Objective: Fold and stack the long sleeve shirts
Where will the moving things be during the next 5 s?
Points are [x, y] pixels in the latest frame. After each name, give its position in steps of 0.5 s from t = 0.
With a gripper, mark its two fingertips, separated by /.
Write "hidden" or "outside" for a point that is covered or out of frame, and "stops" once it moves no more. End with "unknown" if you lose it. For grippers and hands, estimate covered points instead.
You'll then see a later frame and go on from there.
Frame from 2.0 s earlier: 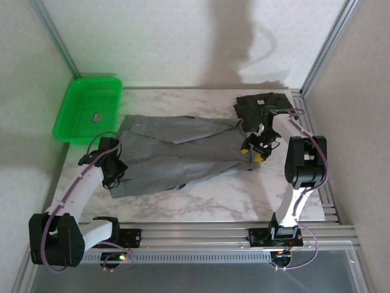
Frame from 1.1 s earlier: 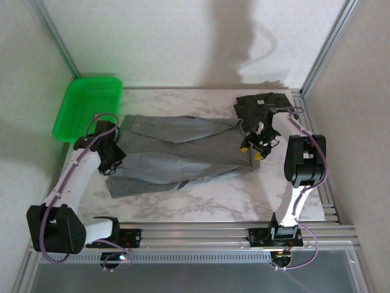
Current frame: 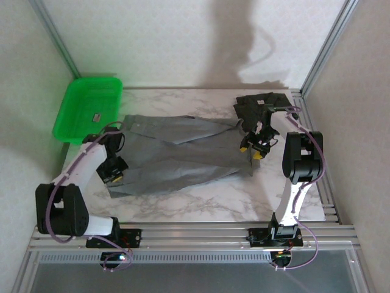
robot's left gripper: [116, 179]/[116, 179] [106, 183]/[125, 171] [110, 194]/[124, 180] [114, 204]/[126, 191] [115, 210]/[129, 194] [115, 209]/[129, 191] [117, 193]/[129, 173] [117, 201]/[129, 181] [112, 205]/[125, 186] [118, 199]/[126, 187] [118, 199]/[123, 193]
robot's right gripper: [243, 152]/[253, 157] [243, 155]/[253, 160] [245, 160]/[255, 166] [239, 171]/[246, 175] [247, 175]/[254, 179] [252, 168]/[259, 172] [256, 157]/[266, 163] [247, 170]/[254, 175] [252, 171]/[252, 171] stops

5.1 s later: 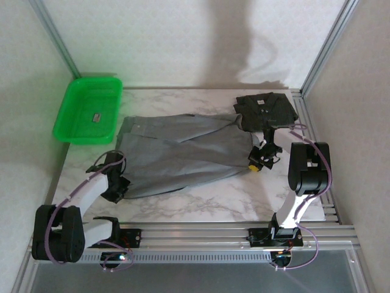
gray long sleeve shirt: [183, 153] [184, 150] [185, 144] [185, 145] [185, 149] [184, 153] [184, 156] [186, 149] [188, 144] stops
robot's left gripper: [120, 197]/[121, 194] [121, 185]/[121, 184] [125, 167]/[125, 167] [121, 165]/[121, 165] [114, 153]/[114, 152] [114, 157]/[114, 157] [122, 194]/[122, 194] [126, 177]/[126, 177] [122, 173]/[123, 173] [123, 168]/[123, 168] [117, 160]/[128, 151]
robot's right gripper: [252, 169]/[252, 169] [253, 164]/[253, 164] [253, 148]/[253, 148] [254, 161]/[254, 161] [256, 159]/[256, 159] [257, 160]/[257, 160] [258, 167]/[258, 167] [259, 155]/[259, 155] [257, 151]/[257, 151] [256, 153]/[257, 153] [254, 141]/[262, 146]

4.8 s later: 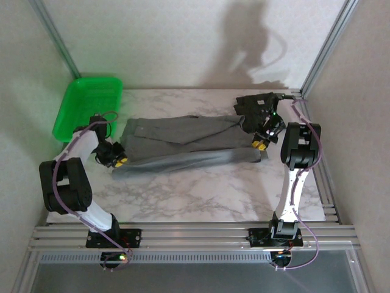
gray long sleeve shirt: [188, 145] [188, 145] [189, 151] [190, 157] [191, 163] stops
robot's left gripper: [121, 163]/[124, 161] [108, 144]/[124, 129] [141, 146]/[141, 146] [132, 160]/[132, 160] [124, 181]/[126, 178] [120, 119]/[132, 111] [130, 133]/[141, 130] [130, 135]/[140, 133] [138, 135]/[138, 135] stops
robot's right gripper: [255, 148]/[258, 149] [256, 132]/[266, 137] [246, 154]/[246, 154] [249, 155]/[249, 156] [253, 181]/[256, 183] [252, 123]/[266, 130] [243, 125]/[255, 129] [244, 126]/[256, 131] [243, 128]/[255, 132] [242, 135]/[253, 137] [244, 131]/[250, 132]

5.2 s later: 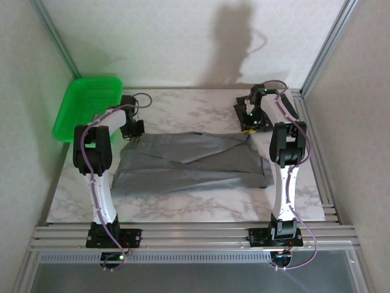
gray long sleeve shirt: [191, 164] [190, 165] [190, 165] [190, 168] [190, 171] [187, 177] [184, 183] stops
robot's left gripper: [139, 135]/[139, 135] [136, 137]/[136, 137] [134, 135]/[134, 135] [133, 138]/[133, 138] [129, 145]/[129, 145] [126, 159]/[127, 159] [120, 174]/[120, 174] [109, 178]/[123, 163] [131, 193]/[138, 186] [139, 196]/[146, 188] [141, 192]/[146, 184]
robot's right gripper: [244, 132]/[248, 132] [248, 134]/[248, 134] [250, 134]/[250, 134] [253, 137]/[253, 137] [255, 143]/[255, 143] [256, 153]/[256, 153] [262, 161]/[262, 161] [263, 162]/[263, 162] [256, 148]/[267, 151] [231, 149]/[241, 152] [225, 158]/[233, 160]

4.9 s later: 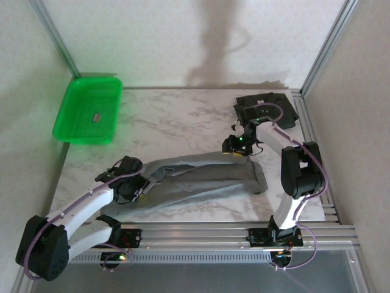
gray long sleeve shirt: [184, 183] [184, 183] [183, 183] [182, 184] [181, 185] [181, 185] [181, 185] [182, 185] [183, 187] [184, 193] [186, 195]
robot's left gripper: [141, 193]/[146, 185] [141, 193]/[145, 187] [142, 189]/[144, 186] [139, 190]/[140, 189] [129, 187]/[129, 187] [121, 186]/[121, 186] [113, 188]/[121, 182] [136, 150]/[145, 142] [162, 150]/[165, 149] [149, 171]/[152, 170] [144, 171]/[146, 169]
robot's right gripper: [225, 153]/[234, 154] [227, 173]/[236, 175] [229, 177]/[235, 179] [230, 178]/[235, 180] [230, 179]/[234, 180] [230, 179]/[234, 180] [229, 181]/[236, 182] [215, 155]/[226, 155] [196, 154]/[204, 154] [209, 177]/[217, 177] [215, 169]/[224, 168]

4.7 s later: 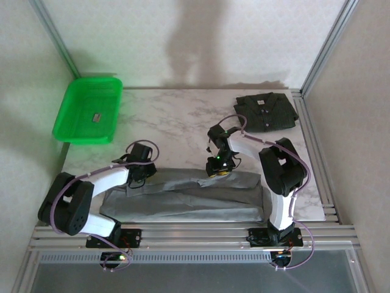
gray long sleeve shirt: [185, 197] [187, 193] [190, 190] [192, 187] [192, 187] [192, 187] [188, 183] [179, 169] [174, 159] [176, 160] [183, 152]
robot's left gripper: [148, 171]/[151, 170] [143, 171]/[145, 169] [134, 174]/[135, 172] [129, 167]/[135, 162] [142, 163]/[144, 161] [137, 176]/[140, 173] [141, 162]/[149, 156] [138, 175]/[144, 171] [147, 176]/[157, 167] [145, 163]/[151, 159] [155, 173]/[161, 169]
robot's right gripper: [212, 176]/[220, 174] [222, 178]/[229, 178] [239, 175]/[245, 175] [232, 159]/[240, 160] [208, 171]/[209, 171] [209, 167]/[216, 167] [238, 169]/[246, 171] [200, 125]/[207, 129] [189, 100]/[198, 109] [183, 149]/[188, 152] [190, 131]/[196, 134]

